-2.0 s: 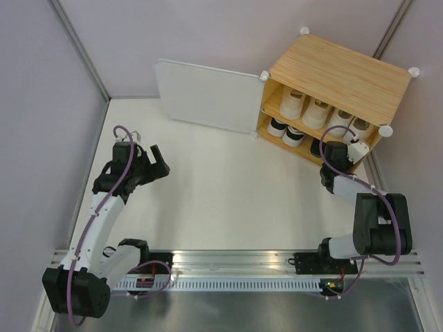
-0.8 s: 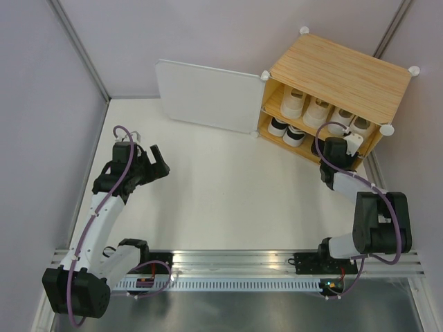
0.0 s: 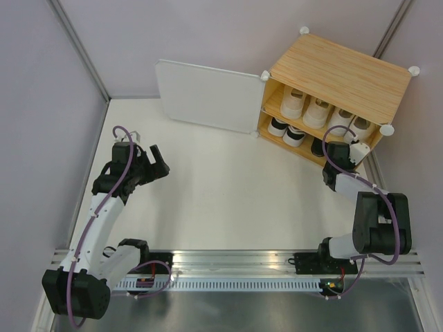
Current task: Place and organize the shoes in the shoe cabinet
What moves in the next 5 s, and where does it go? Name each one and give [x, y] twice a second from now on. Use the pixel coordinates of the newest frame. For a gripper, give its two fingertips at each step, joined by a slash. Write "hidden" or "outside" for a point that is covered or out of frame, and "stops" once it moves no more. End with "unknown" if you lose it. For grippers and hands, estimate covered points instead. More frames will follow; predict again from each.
robot's left gripper: [146, 176]/[168, 168] [146, 176]/[167, 168] [145, 176]/[167, 168] [145, 176]/[167, 168] [145, 176]/[167, 168] [145, 176]/[167, 168] [147, 173]/[169, 166] [142, 148]/[165, 141] [137, 108]/[161, 100] [144, 69]/[166, 62] [138, 54]/[157, 47]
robot's right gripper: [340, 169]/[340, 169] [340, 165]/[340, 165] [341, 166]/[342, 167] [339, 160]/[341, 161] [342, 162]/[345, 163] [336, 155]/[347, 163] [339, 129]/[361, 142] [321, 137]/[348, 139] [301, 155]/[326, 149] [289, 166]/[310, 155] [280, 172]/[299, 161]

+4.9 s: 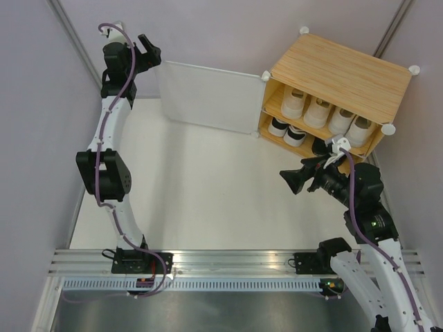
white cabinet door: [210, 97] [210, 97] [208, 100] [226, 118] [246, 137] [262, 152] [262, 152] [262, 152] [265, 152] [293, 141] [313, 131]
robot's left gripper: [138, 56]/[158, 49] [148, 55]/[162, 49] [160, 68]/[171, 63] [176, 106]/[185, 102] [193, 146]/[202, 156] [179, 163]/[195, 165] [155, 172]/[178, 168] [144, 175]/[168, 171] [137, 175]/[162, 170] stops
robot's right gripper: [281, 171]/[300, 160] [279, 171]/[297, 160] [283, 176]/[301, 164] [294, 184]/[314, 170] [302, 188]/[325, 173] [306, 181]/[327, 161] [284, 142]/[298, 128] [239, 149]/[255, 138] [214, 171]/[238, 160] [295, 142]/[323, 145] [320, 129]/[345, 139]

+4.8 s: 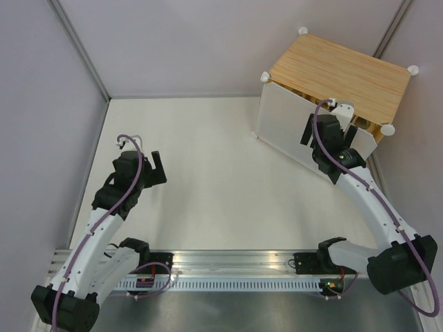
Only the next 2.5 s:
robot's left gripper: [137, 175]/[162, 170] [136, 175]/[161, 170] [135, 175]/[159, 169] [133, 175]/[158, 169] [85, 178]/[113, 172] [69, 208]/[95, 201]
robot's right gripper: [313, 134]/[338, 142] [335, 122]/[359, 135] [335, 122]/[359, 133] [356, 108]/[385, 122] [395, 149]/[428, 164] [400, 189]/[430, 201]

